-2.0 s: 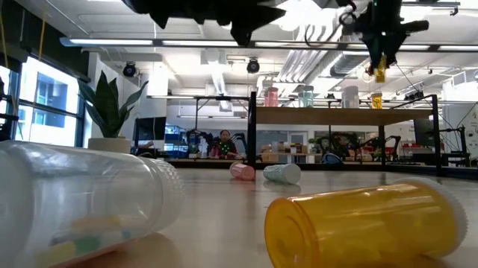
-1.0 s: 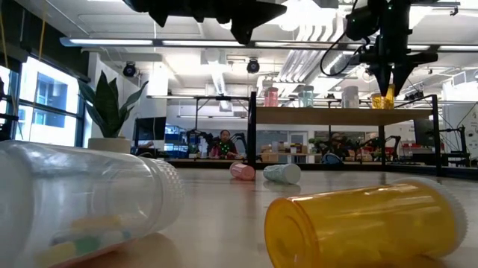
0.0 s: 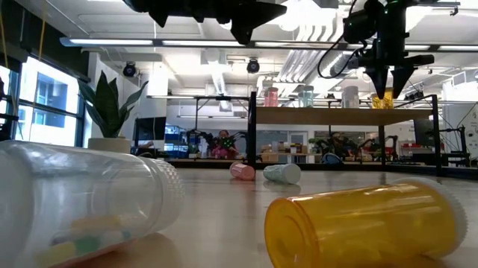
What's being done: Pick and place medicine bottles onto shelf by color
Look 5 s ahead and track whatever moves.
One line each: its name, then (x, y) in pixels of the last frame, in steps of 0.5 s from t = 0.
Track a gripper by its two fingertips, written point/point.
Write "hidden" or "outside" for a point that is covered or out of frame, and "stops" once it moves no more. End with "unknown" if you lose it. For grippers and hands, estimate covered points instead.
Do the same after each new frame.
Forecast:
pale green pill bottle: (282, 173) (282, 173) (282, 173) (282, 173) (282, 173) (282, 173) (282, 173) (282, 173) (282, 173) (284, 173) (286, 156)
robot's left gripper: (286, 11)/outside (286, 12)/outside (273, 33)/(271, 21) (243, 65)/(239, 55) (208, 95)/(203, 91) (180, 130)/(174, 130) (173, 119)/(168, 119) stops
robot's right gripper: (382, 100)/(395, 99) (378, 89)/(391, 89) (385, 64)/(397, 66) (396, 61)/(405, 66) (358, 63)/(363, 76) (308, 28)/(309, 44) (285, 43)/(287, 54) (278, 104)/(290, 115) (277, 164)/(291, 165) (283, 178)/(292, 177) (298, 164)/(300, 163)

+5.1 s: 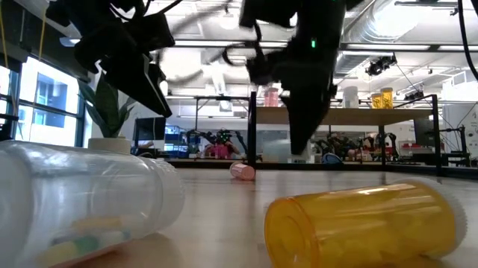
pale green pill bottle: (287, 150) (264, 103) (251, 80) (246, 62) (246, 58) (246, 59) (249, 57) (250, 65) (252, 62) (262, 25) (266, 4)
robot's left gripper: (174, 116)/(169, 115) (176, 117)/(175, 112) (210, 77)/(206, 55) (236, 74)/(234, 50) (253, 72)/(255, 49) (253, 68)/(254, 57) (253, 67)/(254, 58) (251, 78)/(252, 73) (253, 71)/(253, 67) (265, 37)/(264, 31) (271, 9)/(270, 1)
robot's right gripper: (296, 153)/(297, 152) (276, 109)/(273, 108) (264, 87)/(258, 81) (259, 69)/(252, 61) (258, 65)/(251, 56) (258, 64)/(252, 56) (260, 66)/(249, 52) (265, 36)/(256, 16) (282, 20)/(283, 18) outside/(268, 0) outside

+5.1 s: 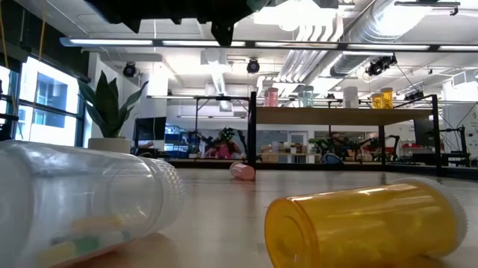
pale green pill bottle: (267, 0) (266, 0) (267, 0) (291, 34) (298, 50) (308, 66) (319, 84) (315, 89) (312, 83) (308, 73) (309, 84)
robot's left gripper: (272, 2)/outside outside (272, 2)/outside (258, 21)/(261, 9) outside outside outside outside outside outside outside
robot's right gripper: outside outside outside (295, 24)/(295, 26) (302, 40)/(305, 37) (308, 59)/(311, 60) (317, 77)/(320, 77) (311, 83)/(315, 82) (313, 85)/(317, 85) (302, 54)/(306, 57) (307, 77)/(312, 79)

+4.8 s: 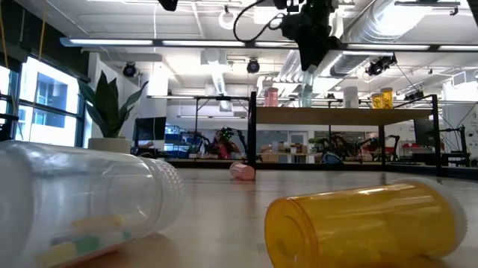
pale green pill bottle: (308, 80) (310, 91) (311, 92) stops
robot's left gripper: outside outside outside outside outside outside outside (196, 21)/(189, 6) (189, 53)/(183, 41) (186, 62)/(179, 50) (186, 62)/(180, 50)
robot's right gripper: (306, 71)/(311, 73) (306, 83)/(311, 84) (308, 85)/(313, 86) (308, 89)/(314, 90) (309, 91)/(316, 92) (311, 85)/(318, 86) (314, 48)/(321, 52) (322, 58)/(327, 61) (280, 91)/(289, 97) (245, 99)/(260, 110) (236, 143)/(252, 149)

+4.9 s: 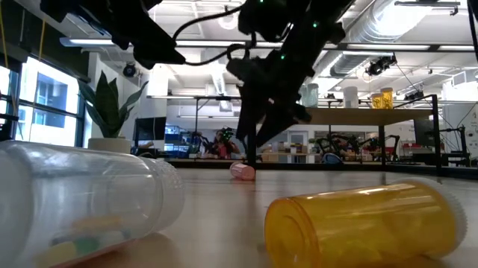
pink pill bottle: (242, 171) (242, 171) (244, 171) (240, 119) (236, 80) hidden hidden hidden hidden hidden hidden
robot's left gripper: (186, 62)/(180, 50) (186, 62)/(179, 51) (186, 62)/(179, 51) (183, 67)/(176, 56) (192, 46)/(183, 33) outside outside outside outside outside outside
robot's right gripper: (238, 138)/(254, 145) (233, 163)/(249, 166) (244, 178)/(255, 178) (244, 147)/(249, 148) (242, 34)/(244, 39) outside outside outside outside outside outside

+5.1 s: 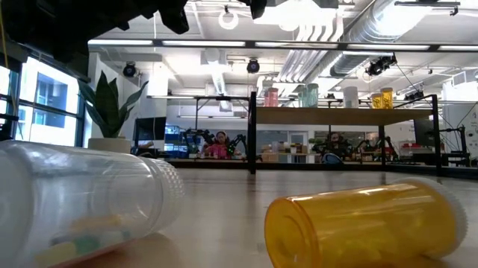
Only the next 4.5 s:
pink pill bottle: hidden hidden (206, 0) (204, 65) (217, 89) (234, 94) (238, 89) (242, 84) stops
robot's left gripper: outside outside outside (218, 76)/(217, 75) (232, 94)/(231, 94) (253, 101)/(253, 102) (256, 95)/(256, 95) (258, 89)/(259, 89) (258, 89)/(259, 89) (250, 94)/(251, 94)
robot's right gripper: outside outside outside/(200, 6) (249, 88)/(253, 92) (233, 66)/(235, 69) (233, 58)/(234, 63) (239, 66)/(240, 70) (239, 68)/(240, 70) (239, 68)/(240, 70) (242, 62)/(242, 65)

